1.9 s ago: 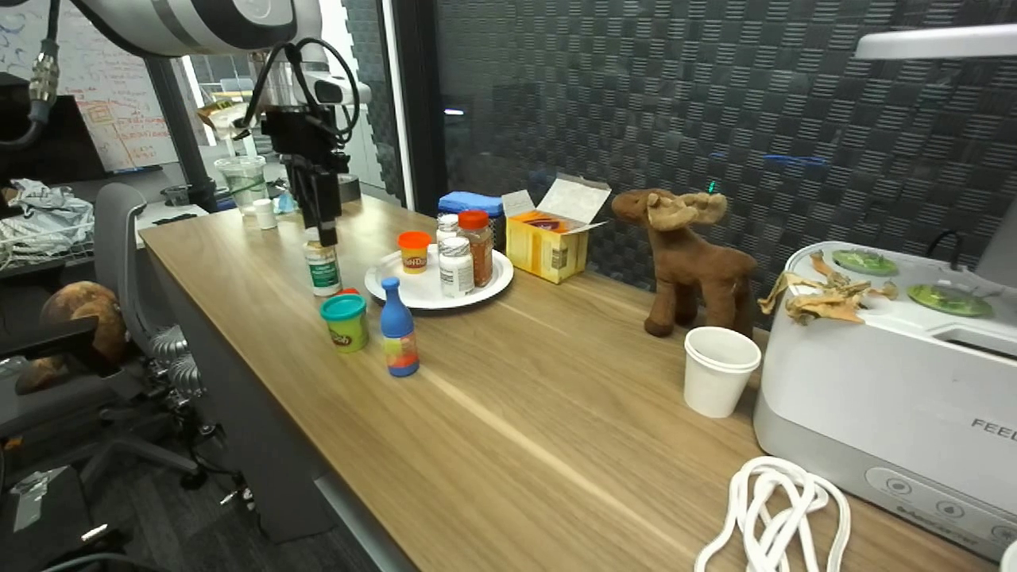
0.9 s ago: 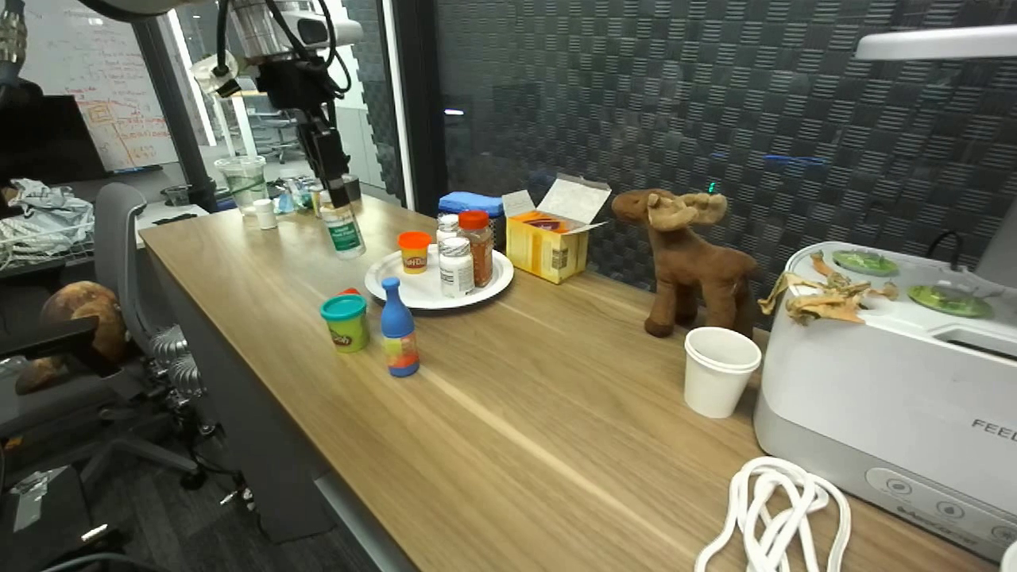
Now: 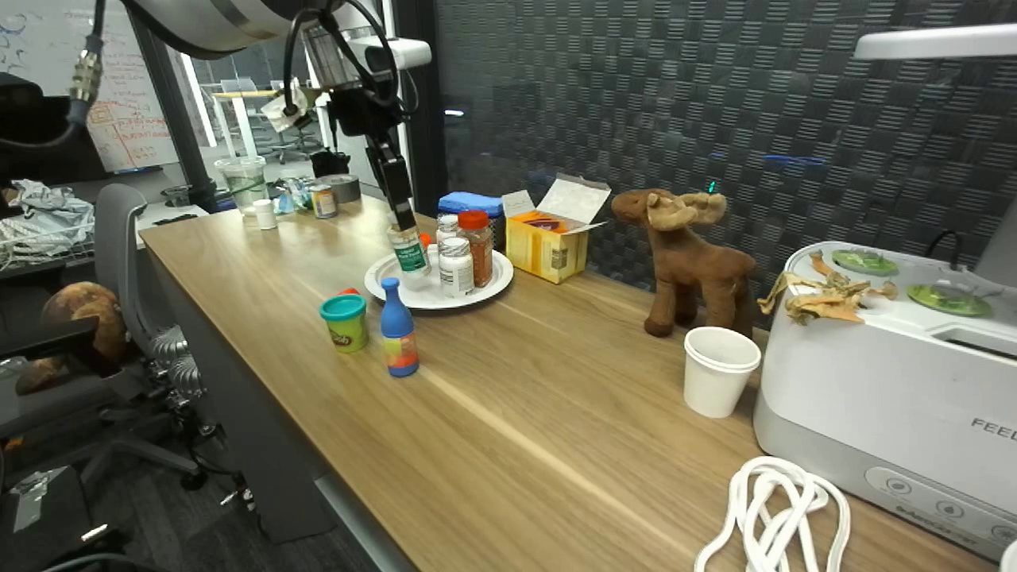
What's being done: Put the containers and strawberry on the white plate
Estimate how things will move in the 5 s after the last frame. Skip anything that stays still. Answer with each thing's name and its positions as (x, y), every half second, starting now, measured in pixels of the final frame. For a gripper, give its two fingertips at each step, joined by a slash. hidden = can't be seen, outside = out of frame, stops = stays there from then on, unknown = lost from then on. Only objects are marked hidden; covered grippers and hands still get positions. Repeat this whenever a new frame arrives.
white bottle with green label: (408, 246) (423, 254) (445, 253) (452, 250) stops
gripper: (408, 226)/(404, 221) (424, 236)/(420, 230) (448, 234)/(443, 228) (455, 232)/(450, 226) (448, 223)/(434, 209) (419, 189)/(404, 175) (370, 201)/(365, 189) (325, 258)/(339, 238) (299, 291)/(339, 259) (296, 313)/(347, 274) (321, 320)/(368, 275)

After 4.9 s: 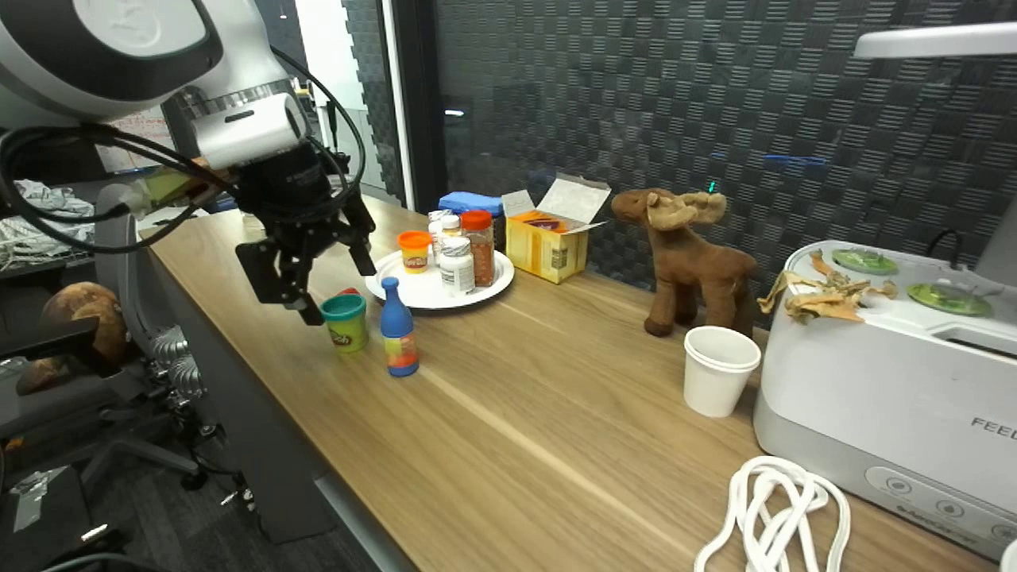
Play-Doh tub with teal lid: (345, 323) (345, 323) (347, 303) (348, 281) (362, 256) (397, 230) (397, 244) (396, 257) (399, 267) (409, 271) (418, 276)
gripper: (319, 321)/(366, 276) (324, 320)/(369, 273) (324, 331)/(363, 292) (325, 316)/(349, 291) (350, 250)/(364, 232) (397, 231)/(395, 213) (387, 248)/(379, 228) (391, 259)/(381, 239) (397, 272)/(388, 253) (410, 283)/(400, 264) (424, 285)/(413, 267)

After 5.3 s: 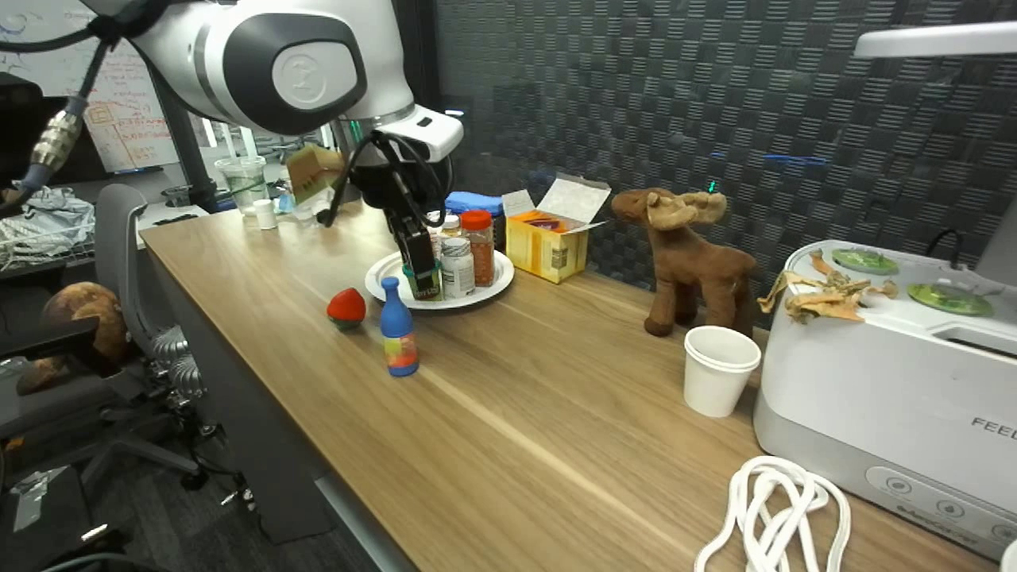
red toy strawberry: (346, 308) (346, 308) (346, 308) (346, 308) (346, 308) (346, 308) (346, 308) (345, 307) (329, 291) (335, 262) (368, 262)
gripper: (425, 288)/(411, 265) (418, 274)/(404, 247) (334, 242)/(341, 226) (307, 269)/(316, 252) (353, 300)/(349, 272) (354, 300)/(345, 270) (341, 316)/(335, 286) (339, 324)/(335, 306) (321, 304)/(318, 291) (318, 264)/(313, 255) (365, 276)/(358, 266)

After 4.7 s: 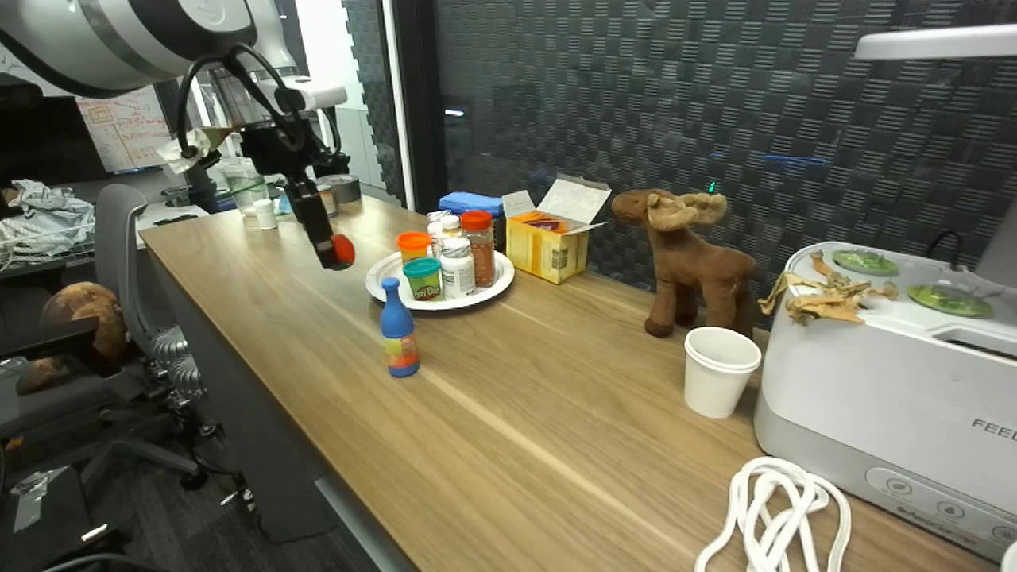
red toy strawberry: (337, 253) (381, 266) (392, 276) stops
gripper: (332, 264)/(326, 255) (378, 277)/(371, 267) (393, 263)/(382, 250) (382, 241)/(365, 225) (363, 218)/(359, 207) (315, 227)/(335, 213) (331, 261)/(368, 233) (344, 280)/(386, 242) (359, 295)/(397, 249) (366, 299)/(397, 257) (382, 294)/(392, 280)

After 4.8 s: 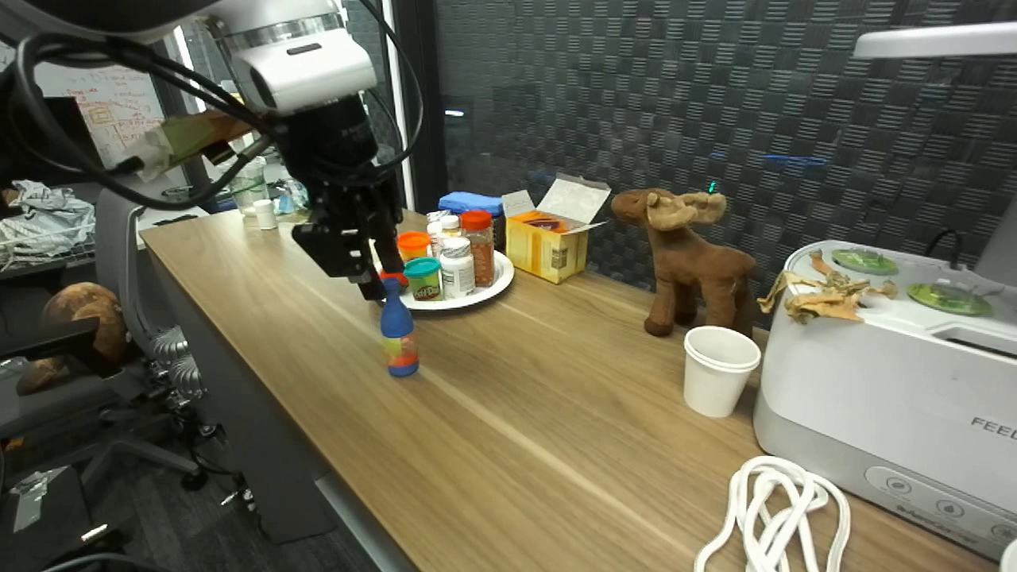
blue toy bottle: (397, 331) (398, 295) (399, 260) (409, 238) (421, 218) (417, 213) (411, 218) (421, 232) (421, 227) (419, 222) (413, 213)
small white pill bottle: (442, 235) (442, 235) (442, 235) (442, 235) (442, 235) (442, 235) (442, 235) (444, 235) (448, 233) (458, 235) (481, 248)
gripper: (377, 297)/(395, 272) (383, 292)/(390, 281) (383, 230)/(387, 223) (397, 151)/(397, 149) (416, 174)/(414, 171) (408, 179)/(406, 175) (405, 181)/(402, 178) (411, 202)/(408, 199) (410, 203)/(405, 200) (405, 193)/(400, 190) (390, 190)/(385, 187)

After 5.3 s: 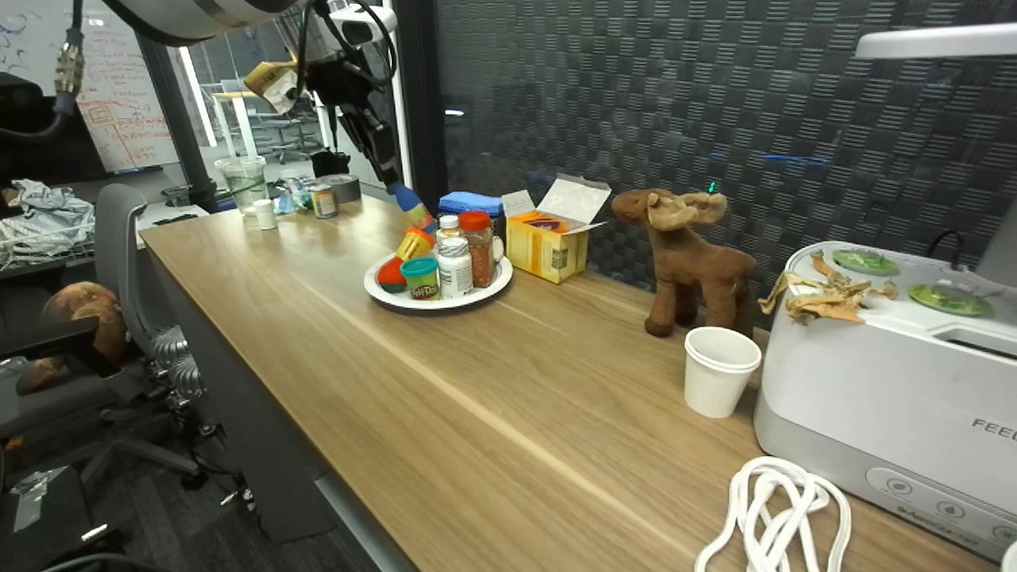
blue toy bottle: (412, 207) (429, 187) (429, 192) (427, 186) (424, 153) (416, 143) (398, 183) (386, 216) (399, 225) (412, 234) (420, 243)
gripper: (392, 181)/(387, 178) (406, 159)/(402, 156) (394, 175)/(391, 173) (389, 181)/(387, 178) (400, 127)/(399, 125) (368, 116)/(370, 111) (344, 153)/(348, 147) (350, 190)/(355, 182) (365, 195)/(369, 186) (384, 212)/(387, 203) (401, 217)/(404, 208)

